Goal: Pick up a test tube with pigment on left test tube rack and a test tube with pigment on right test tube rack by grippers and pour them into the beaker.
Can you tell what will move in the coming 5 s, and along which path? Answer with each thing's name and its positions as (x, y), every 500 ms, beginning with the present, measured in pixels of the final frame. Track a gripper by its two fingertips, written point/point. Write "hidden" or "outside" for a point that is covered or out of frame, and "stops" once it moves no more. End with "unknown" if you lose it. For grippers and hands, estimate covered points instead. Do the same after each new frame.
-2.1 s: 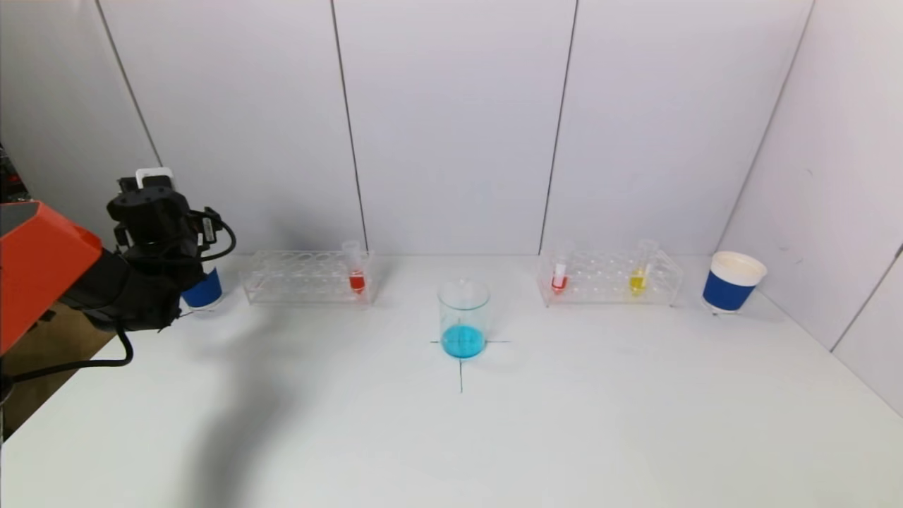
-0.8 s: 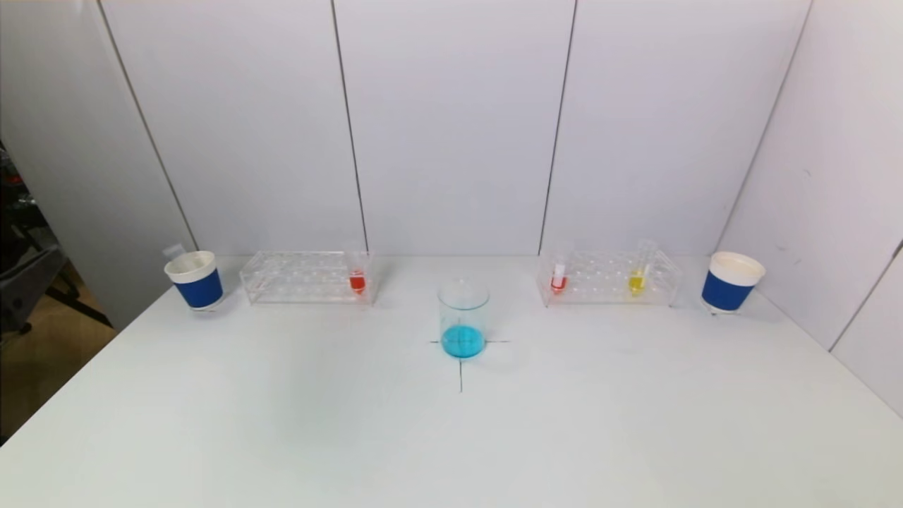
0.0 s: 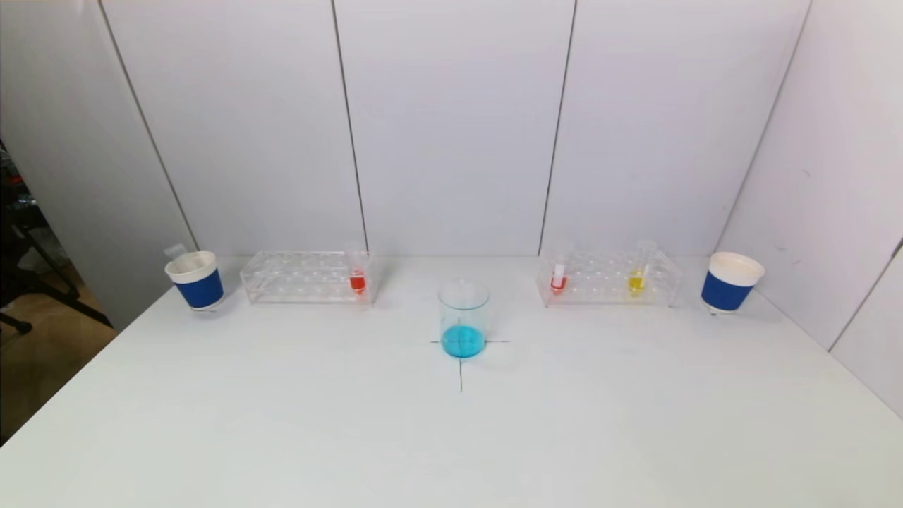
robot's right gripper: outside outside outside outside outside outside (864, 260)/outside (724, 240)/(802, 245) (678, 250)/(743, 254) (659, 256)/(718, 260) (650, 255)/(707, 259)

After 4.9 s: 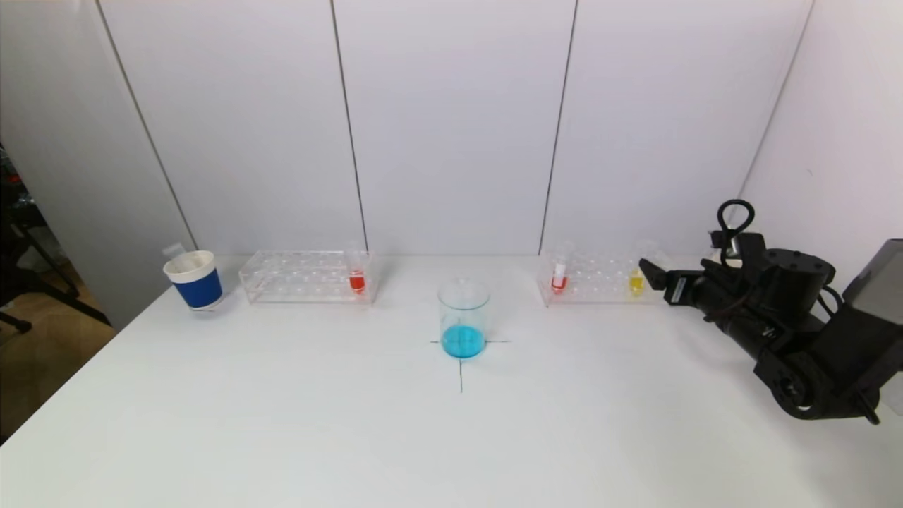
robot's right gripper: (651, 256)/(709, 260) (646, 252)/(702, 256) (644, 246)/(699, 250) (640, 240)/(694, 244) (634, 239)/(688, 243) (628, 242)/(681, 246) (624, 243)/(676, 247) stops

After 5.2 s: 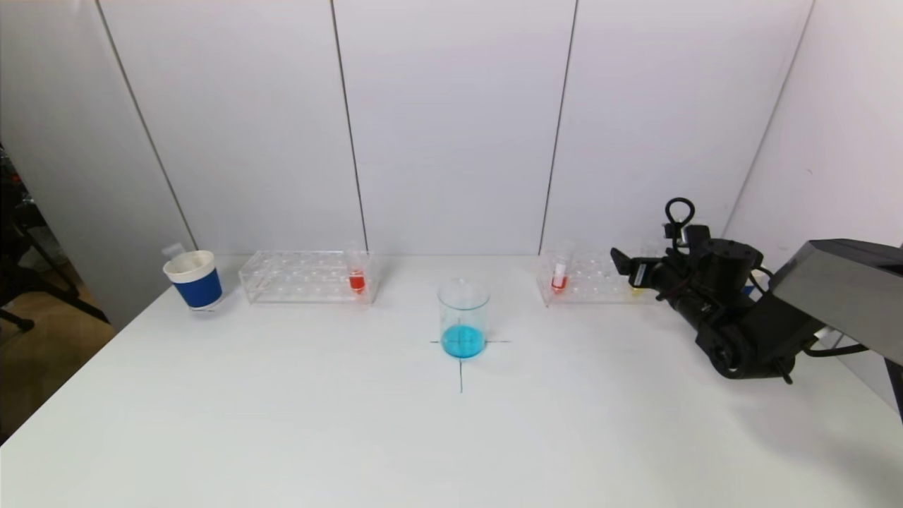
test tube with yellow pigment: (642, 270) (642, 270) (643, 271) (644, 270) (648, 260) (658, 237) (674, 194) (671, 158) (625, 146) (567, 166) (519, 188)
robot's right gripper: (621, 245)/(672, 248) (631, 246)/(661, 248) (639, 247)/(653, 248) (640, 247)/(654, 248) (644, 238)/(658, 238) (655, 215)/(669, 216) (670, 178)/(686, 179) (670, 128)/(688, 127) (605, 116)/(623, 109) (541, 137)/(555, 125) (504, 184)/(513, 168)

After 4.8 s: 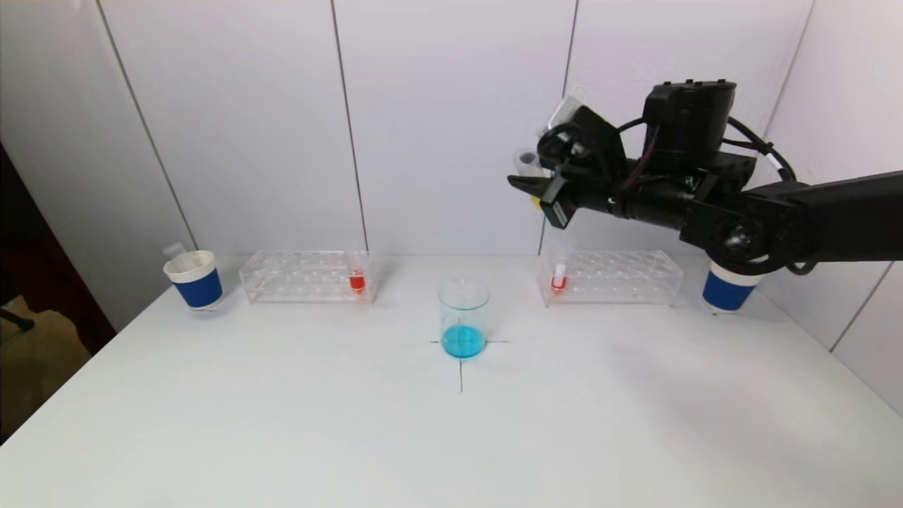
test tube with yellow pigment: (532, 178) (499, 204) (467, 230) (473, 235) (483, 233) (488, 234) (488, 234) (488, 231) (487, 228) stops
robot's right gripper: (517, 165)/(528, 150) (482, 204)/(489, 187) (454, 229)/(458, 213) (459, 237)/(462, 221) (472, 231)/(474, 215) (474, 234)/(475, 219) (476, 234)/(476, 220) (476, 231)/(476, 217) (476, 227)/(476, 213) stops

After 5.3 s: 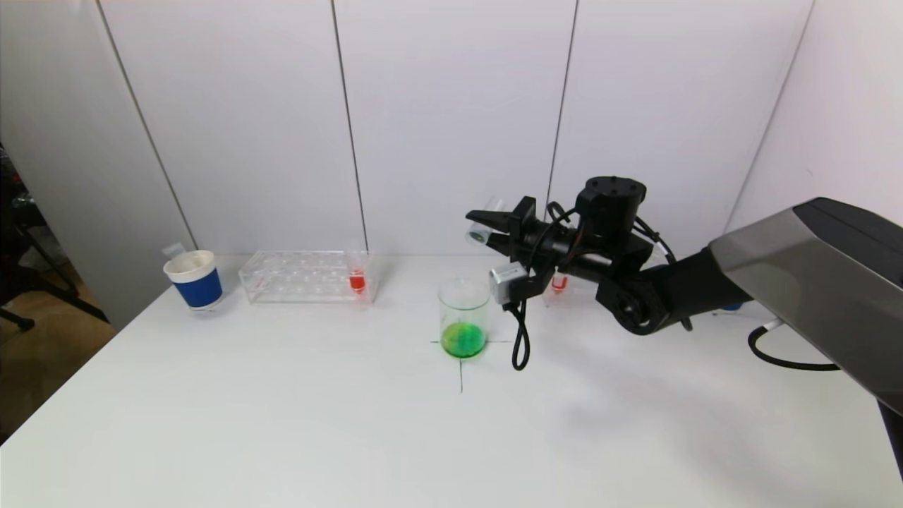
test tube with yellow pigment: (485, 223) (489, 216) (501, 205) (527, 183) (624, 136) (753, 77) (838, 104) (828, 151) (801, 198) (767, 224) (754, 239)
robot's right gripper: (473, 223)/(472, 209) (474, 215)/(476, 201) (487, 190)/(496, 175) (505, 171)/(520, 162) (574, 99)/(593, 98) (737, 43)/(759, 45) (838, 69)/(863, 72) (833, 122)/(857, 126) (804, 173)/(825, 178) (775, 192)/(794, 196) (753, 211)/(771, 216)

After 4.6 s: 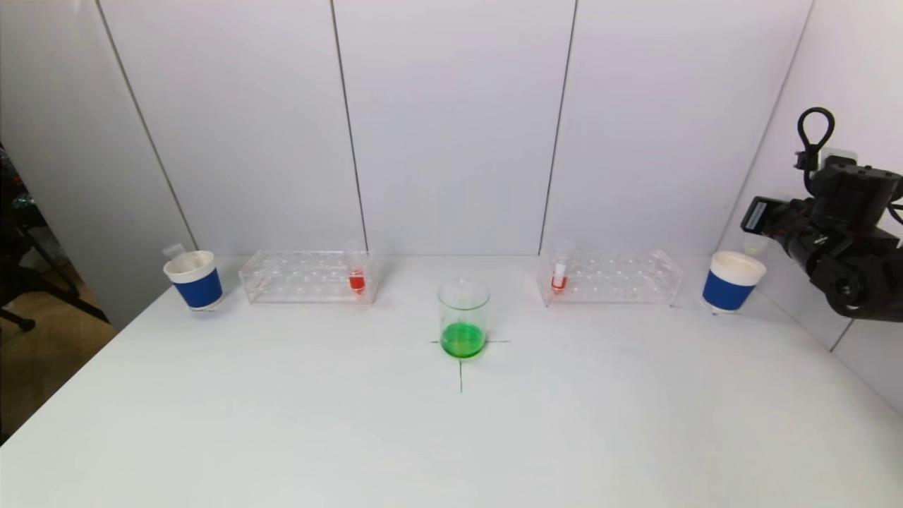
test tube with yellow pigment: (761, 229) (752, 241) (743, 254) (739, 261) (741, 259) (742, 259) (740, 273) stops
robot's right gripper: (769, 197)/(787, 201) (753, 214)/(770, 218) (750, 226)/(767, 230) (748, 234)/(764, 238) (749, 232)/(766, 237) (742, 229)/(775, 237) (729, 224)/(793, 240) (733, 217)/(799, 233) (747, 186)/(824, 199) (813, 183)/outside outside

